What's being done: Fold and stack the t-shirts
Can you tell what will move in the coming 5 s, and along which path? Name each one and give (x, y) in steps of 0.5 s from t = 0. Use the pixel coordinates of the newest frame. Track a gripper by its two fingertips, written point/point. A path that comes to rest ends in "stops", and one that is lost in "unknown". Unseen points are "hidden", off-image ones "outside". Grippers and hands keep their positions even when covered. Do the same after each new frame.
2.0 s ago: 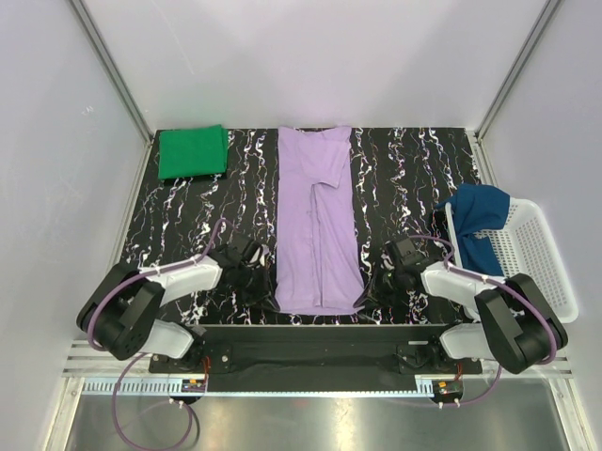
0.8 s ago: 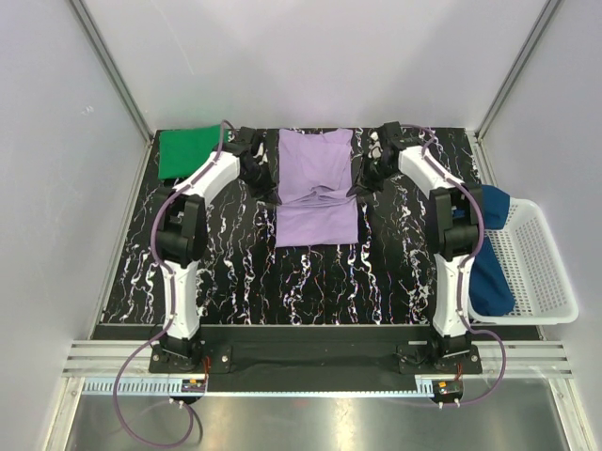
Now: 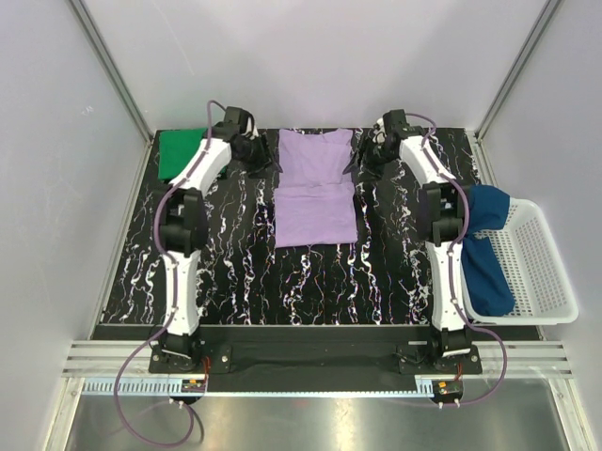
purple t-shirt: (316, 190) (316, 190) (314, 195) (312, 197) (311, 198) (313, 193) (313, 193) (312, 195) (311, 195) (311, 216) (310, 235)
robot's left gripper: (271, 177)/(282, 171) (298, 222)/(303, 220) (280, 245)/(285, 244) (279, 271)/(286, 270) (283, 207)/(288, 204) (283, 202)/(288, 198) (288, 233)/(294, 228) (275, 249)/(282, 245) (283, 211)/(292, 208) (280, 232)/(288, 227) (265, 257)/(280, 252)
robot's right gripper: (344, 174)/(355, 181) (340, 223)/(340, 223) (356, 233)/(356, 233) (343, 220)/(346, 221) (323, 207)/(323, 207) (335, 198)/(335, 198) (322, 226)/(322, 226) (344, 248)/(344, 248) (337, 202)/(337, 202) (338, 220)/(338, 220) (350, 243)/(359, 250)

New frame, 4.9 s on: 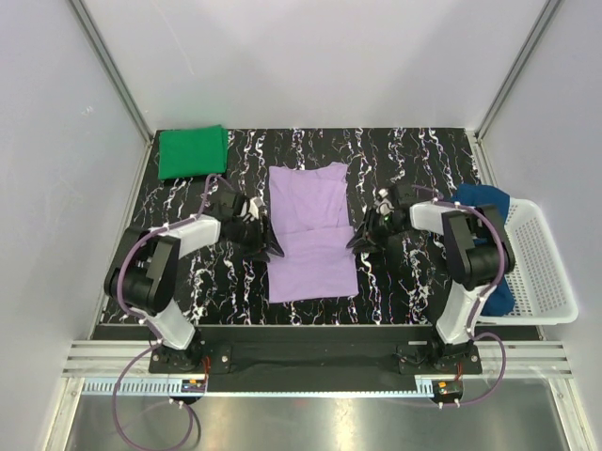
robot's left gripper: (270, 259)/(283, 254) (251, 298)/(269, 291) (261, 302)/(273, 293) (271, 300)/(280, 292) (273, 297)/(273, 297) (269, 298)/(269, 298) (269, 298)/(269, 298) (270, 298)/(270, 298) (271, 308)/(271, 308) (272, 291)/(272, 290) (273, 214)/(273, 213)
robot's right gripper: (348, 246)/(353, 250) (361, 277)/(376, 286) (359, 286)/(369, 295) (356, 286)/(366, 294) (348, 287)/(359, 297) (343, 288)/(352, 298) (347, 292)/(356, 302) (346, 290)/(346, 290) (356, 303)/(356, 303) (358, 294)/(358, 294) (358, 218)/(358, 218)

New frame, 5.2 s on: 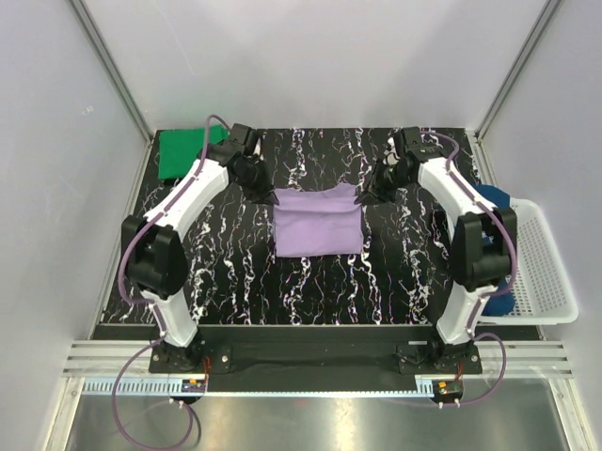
purple t-shirt: (318, 223) (319, 216) (319, 216) (319, 213) (318, 211) (314, 211) stops
robot's left gripper: (276, 203)/(276, 203) (258, 163)/(269, 157) (302, 194)/(304, 193) (302, 220)/(303, 219) (299, 220)/(300, 219) (273, 191)/(275, 190) (273, 188)/(276, 185) (280, 202)/(283, 199) (262, 195)/(273, 189) (246, 214)/(260, 208) (228, 248)/(244, 240)
robot's right gripper: (357, 203)/(357, 203) (356, 162)/(368, 170) (345, 187)/(345, 187) (330, 192)/(330, 192) (328, 170)/(328, 170) (333, 167)/(333, 167) (338, 156)/(339, 157) (320, 172)/(321, 172) (325, 172)/(327, 174) (328, 177)/(341, 179) (323, 227)/(336, 226)

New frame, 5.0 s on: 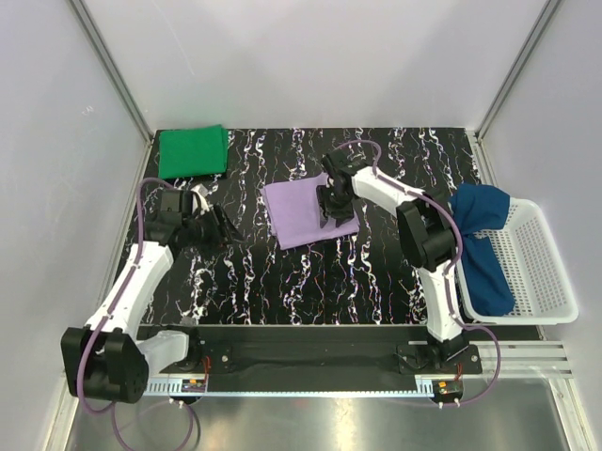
purple t-shirt: (309, 210) (315, 218) stops
robot's left gripper: (228, 248)/(244, 240) (249, 229)/(265, 219) (254, 204)/(269, 196) (227, 219)/(242, 207) (242, 217)/(257, 207) (262, 201)/(280, 198) (258, 205)/(275, 199) (230, 221)/(245, 206) (210, 237)/(224, 218) (214, 238)/(226, 218) (247, 238)/(258, 214)
robot's right gripper: (323, 227)/(336, 226) (324, 241)/(337, 242) (311, 232)/(330, 229) (283, 261)/(296, 234) (285, 246)/(307, 227) (331, 234)/(359, 225) (325, 248)/(352, 235) (290, 266)/(301, 238) (282, 263)/(287, 239) (283, 251)/(284, 248) (287, 227)/(287, 227)

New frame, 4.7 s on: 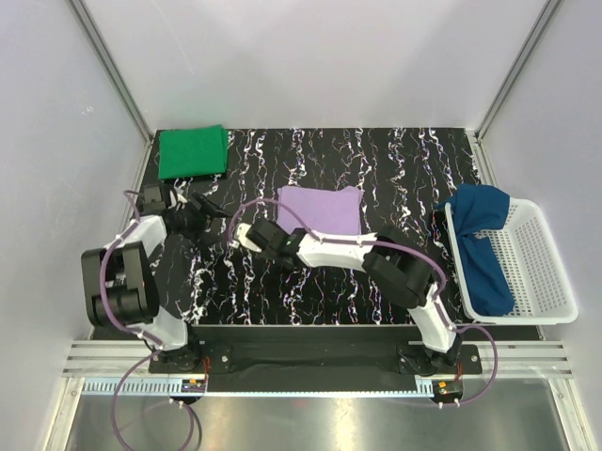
purple t-shirt: (318, 222) (317, 220) (318, 219) (319, 218) (320, 217) (320, 217) (309, 216) (284, 200) (250, 159) (240, 150) (232, 149)
robot's left gripper: (223, 237)/(234, 215) (263, 230)/(272, 205) (275, 214)/(285, 189) (280, 214)/(290, 193) (284, 212)/(293, 192) (289, 202)/(293, 193) (290, 193)/(290, 192) (269, 159)/(269, 159) (247, 126)/(247, 126) (232, 115)/(232, 115) (221, 114)/(221, 114)
robot's right gripper: (285, 244)/(285, 244) (288, 222)/(288, 222) (291, 220)/(291, 220) (293, 216)/(293, 216) (298, 210)/(298, 210) (296, 212)/(296, 212) (304, 222)/(327, 202) (354, 249)/(385, 236) (350, 250)/(380, 236) (343, 240)/(372, 226) (341, 236)/(370, 223)

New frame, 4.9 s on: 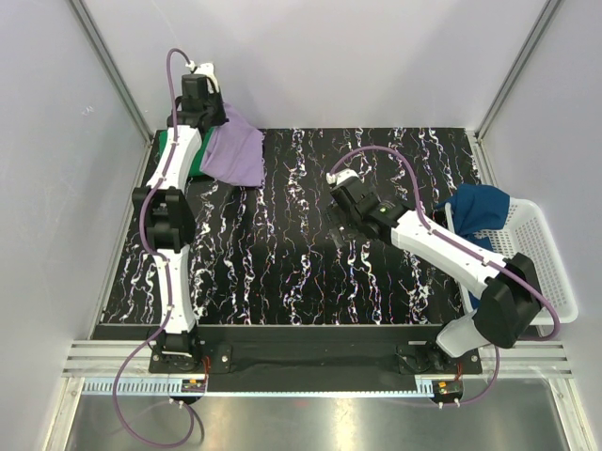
purple t-shirt: (232, 149) (228, 148) (218, 138) (213, 133) (203, 135) (193, 138) (184, 148) (181, 149) stops
robot's left gripper: (222, 114)/(223, 114) (217, 112)/(218, 112) (210, 101)/(210, 101) (203, 94)/(203, 94) (182, 94)/(182, 94) (179, 104)/(179, 104) (152, 130)/(164, 125) (152, 130)/(172, 121) (197, 132)/(212, 127) (204, 154)/(215, 150) (208, 152)/(210, 151)
robot's right gripper: (341, 236)/(370, 223) (339, 234)/(368, 221) (337, 232)/(367, 219) (336, 230)/(365, 218) (330, 226)/(358, 213) (321, 219)/(348, 206) (328, 220)/(355, 211) (330, 216)/(359, 208) (336, 220)/(365, 213) stops

